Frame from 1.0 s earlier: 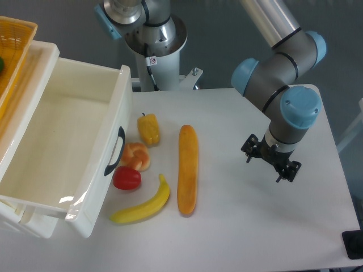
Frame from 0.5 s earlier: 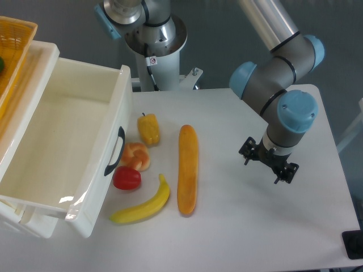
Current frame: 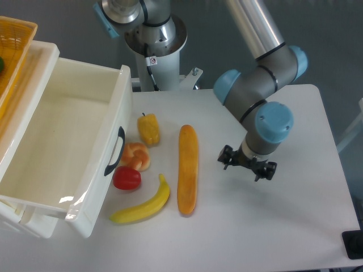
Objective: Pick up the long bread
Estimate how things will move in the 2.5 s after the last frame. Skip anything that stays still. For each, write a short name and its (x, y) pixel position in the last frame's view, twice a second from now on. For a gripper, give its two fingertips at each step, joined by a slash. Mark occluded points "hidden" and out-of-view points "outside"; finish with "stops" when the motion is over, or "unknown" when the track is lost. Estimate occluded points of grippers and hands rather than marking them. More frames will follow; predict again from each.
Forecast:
long bread loaf: (188, 169) (188, 169) (188, 169) (188, 170) (191, 170) (197, 171)
gripper: (257, 176)/(228, 165) (232, 182)/(202, 177) (208, 189)/(179, 184) (206, 192)/(177, 186) (196, 193)/(188, 191) (203, 194)/(203, 194)

